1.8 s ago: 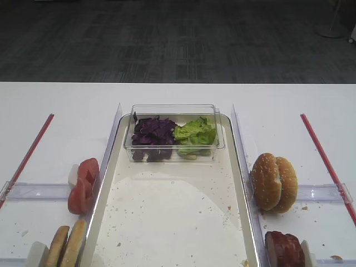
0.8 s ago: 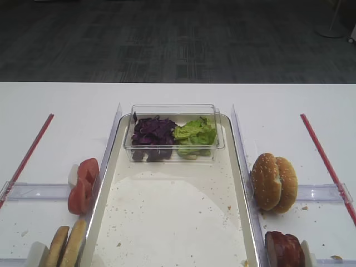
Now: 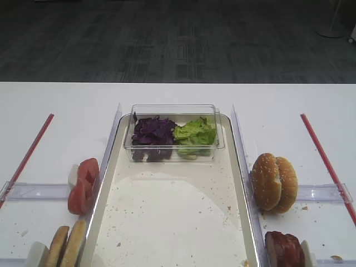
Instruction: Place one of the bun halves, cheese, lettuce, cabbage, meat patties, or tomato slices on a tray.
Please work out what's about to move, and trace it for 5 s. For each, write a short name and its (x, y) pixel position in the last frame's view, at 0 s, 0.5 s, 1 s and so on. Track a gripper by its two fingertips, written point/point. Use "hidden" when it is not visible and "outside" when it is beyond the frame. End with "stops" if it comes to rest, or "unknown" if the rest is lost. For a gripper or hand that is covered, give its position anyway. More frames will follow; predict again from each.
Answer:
robot's left gripper: outside outside outside outside outside/(15, 229) (13, 252)/(56, 259) (44, 265)/outside outside (70, 258)/(103, 264) (66, 253)/(97, 260) (62, 249)/(91, 255)

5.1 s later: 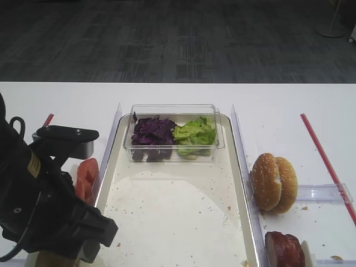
pale cut bun half: (73, 246) (73, 246) (73, 246) (69, 248) (66, 248) (74, 233) (85, 213) (104, 209) (145, 209) (163, 210) (172, 205)
golden plain bun half: (57, 250) (57, 250) (57, 250) (57, 250) (57, 250) (60, 253) (68, 256) stops
robot's left gripper: (63, 249)/(90, 255) (61, 255)/(87, 262) (59, 255)/(82, 261) (60, 253)/(74, 257) (64, 255)/(69, 256) (70, 237)/(74, 238) (83, 203)/(88, 204) (96, 201)/(100, 202) (143, 200)/(147, 200) (163, 206)/(167, 206) (169, 202)/(172, 201)

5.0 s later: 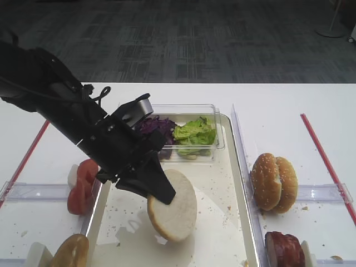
pale cut bun half: (172, 205) (169, 204) (170, 202) (168, 204) (167, 206) (166, 207) (170, 211) stops
robot's left gripper: (170, 202)/(172, 201) (167, 199)/(169, 198) (168, 199)/(170, 198) (164, 201)/(166, 200) (156, 201)/(166, 198) (152, 202)/(167, 197) (150, 203)/(170, 197) (131, 190)/(153, 187) (130, 145)/(155, 148) (120, 139)/(145, 148) (115, 137)/(139, 146)

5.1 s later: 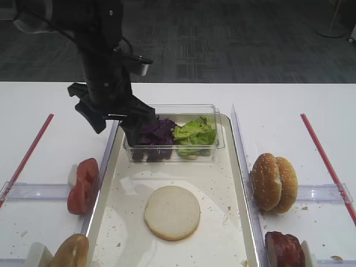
robot's left gripper: (106, 132)/(130, 140) (64, 121)/(89, 126) (39, 117)/(65, 121) (26, 109)/(52, 114) outside/(25, 105) outside outside outside stops

